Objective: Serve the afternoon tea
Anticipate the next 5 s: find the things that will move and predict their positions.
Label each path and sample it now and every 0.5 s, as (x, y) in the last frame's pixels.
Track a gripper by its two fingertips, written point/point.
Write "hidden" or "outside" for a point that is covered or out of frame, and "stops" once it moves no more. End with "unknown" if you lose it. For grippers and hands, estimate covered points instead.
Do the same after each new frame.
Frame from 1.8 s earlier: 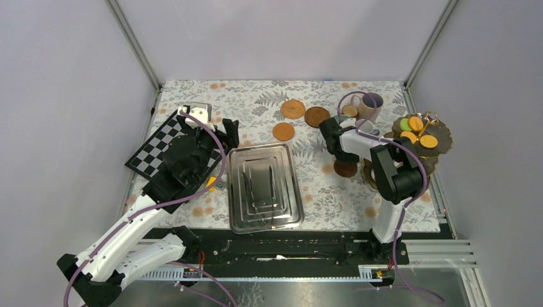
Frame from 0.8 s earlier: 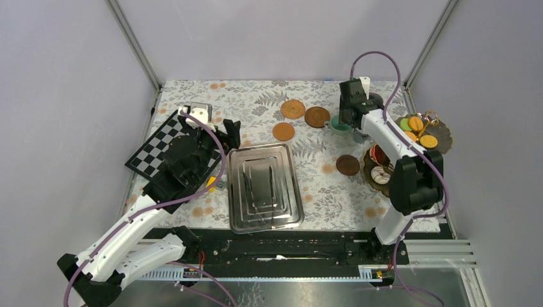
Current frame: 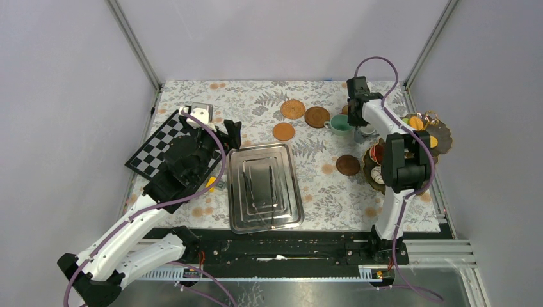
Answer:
grey-white mug: (365, 131) hidden hidden hidden hidden (352, 158) (353, 158) hidden hidden hidden (353, 158)
smooth orange coaster: (283, 131) (283, 131) (283, 131) (283, 131) (283, 131) (283, 131) (283, 131) (283, 131) (283, 131) (298, 143) (320, 164)
robot's right gripper: (357, 125)/(360, 125) (357, 126)/(359, 126) (360, 115)/(361, 115) (343, 144)/(344, 144) (343, 154)/(344, 154) (343, 154)/(344, 154) (336, 134)/(354, 135) (283, 126)/(292, 125) (282, 133)/(285, 133) (301, 143)/(304, 143) (324, 172)/(329, 171)

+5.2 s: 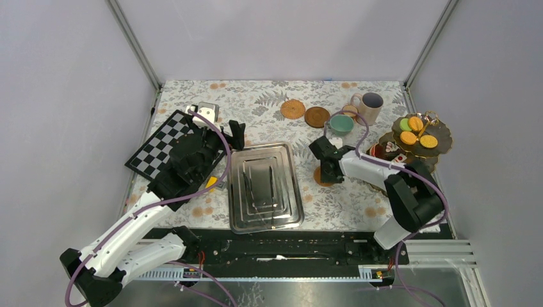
smooth orange coaster: (325, 176) (332, 192) (333, 192) (343, 192) (352, 190) stops
green teacup: (340, 126) (340, 126) (340, 126) (340, 126) (340, 126) (340, 126) (340, 125) (339, 125) (328, 122) (332, 165) (345, 178)
robot's right gripper: (328, 181)/(334, 181) (331, 189)/(348, 191) (315, 188)/(330, 188) (333, 192)/(347, 193) (334, 183)/(353, 185) (335, 114)/(359, 120) (347, 125)/(361, 128) (349, 130)/(354, 131) (348, 121)/(349, 121) (345, 165)/(346, 165) (362, 186)/(363, 187)

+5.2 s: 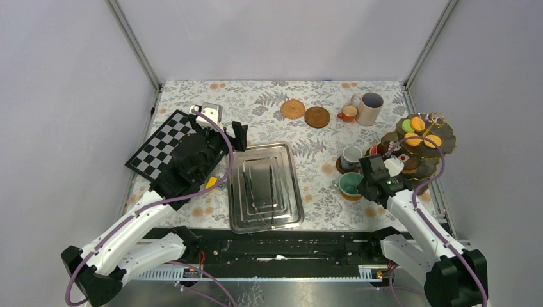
brown wooden saucer: (317, 117) (317, 117) (317, 117) (317, 117) (317, 117) (318, 119) (323, 141) (322, 168) (322, 199) (322, 204) (322, 204)
robot's left gripper: (218, 119)/(246, 125) (219, 119)/(247, 125) (219, 119)/(247, 125) (219, 119)/(247, 125) (219, 119)/(247, 125) (219, 119)/(247, 125) (220, 120)/(248, 125) (220, 120)/(248, 125) (220, 120)/(248, 125) (228, 112)/(255, 117) (225, 111)/(253, 117)
robot's right gripper: (363, 190)/(364, 191) (362, 189)/(366, 192) (353, 170)/(369, 180) (320, 149)/(338, 152) (307, 114)/(318, 115) (313, 118)/(319, 119) (318, 147)/(324, 147) (308, 170)/(315, 169) (315, 203)/(322, 204) (304, 179)/(327, 178) (345, 93)/(365, 99)

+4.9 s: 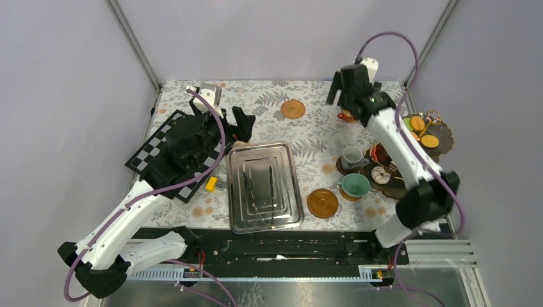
tall pale pink mug: hidden (368, 109) (368, 109) (368, 108) (365, 99) (345, 118) (324, 167) (320, 190) (321, 195) stops
robot's left gripper: (226, 110)/(254, 115) (224, 122)/(251, 129) stops
robot's right gripper: (334, 99)/(359, 105) (354, 93)/(370, 95) (359, 99)/(369, 101) (361, 100)/(364, 100) (362, 89)/(362, 89) (333, 89)/(333, 89) (318, 182)/(318, 182) (313, 188)/(313, 188) (314, 192)/(314, 192) (314, 193)/(314, 193) (309, 194)/(319, 190)

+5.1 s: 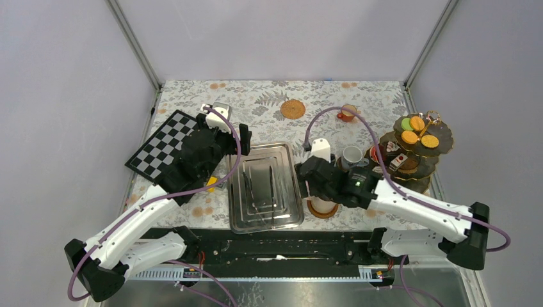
woven tan coaster: (293, 109) (293, 109) (293, 109) (293, 110) (304, 129) (314, 153) (311, 159) stops
robot's right gripper: (301, 185)/(321, 179) (301, 128)/(324, 124) (285, 101)/(296, 100) (286, 112)/(299, 110) (297, 130)/(308, 128) (314, 162)/(325, 161) (309, 167)/(321, 165) (307, 153)/(322, 149) (327, 99)/(346, 99) (333, 106)/(345, 107) (340, 112)/(343, 113)

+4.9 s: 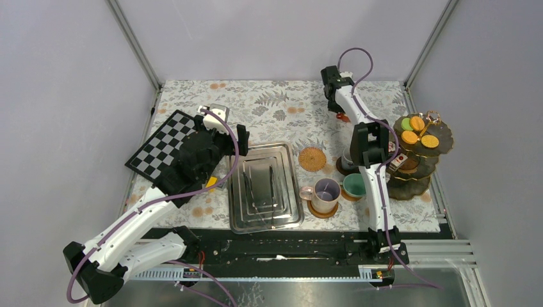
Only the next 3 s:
small orange cup: (347, 113) (342, 113) (312, 139) (313, 151) stops
robot's left gripper: (220, 126)/(248, 132) (221, 126)/(248, 132) (221, 126)/(248, 132) (221, 126)/(248, 132) (221, 126)/(248, 132) (222, 124)/(250, 129) (203, 96)/(230, 96)
robot's right gripper: (339, 112)/(344, 113) (339, 110)/(340, 110) (308, 146)/(309, 146) (306, 150)/(307, 150) (304, 153)/(309, 153) (306, 123)/(333, 122) (392, 121)/(424, 118)

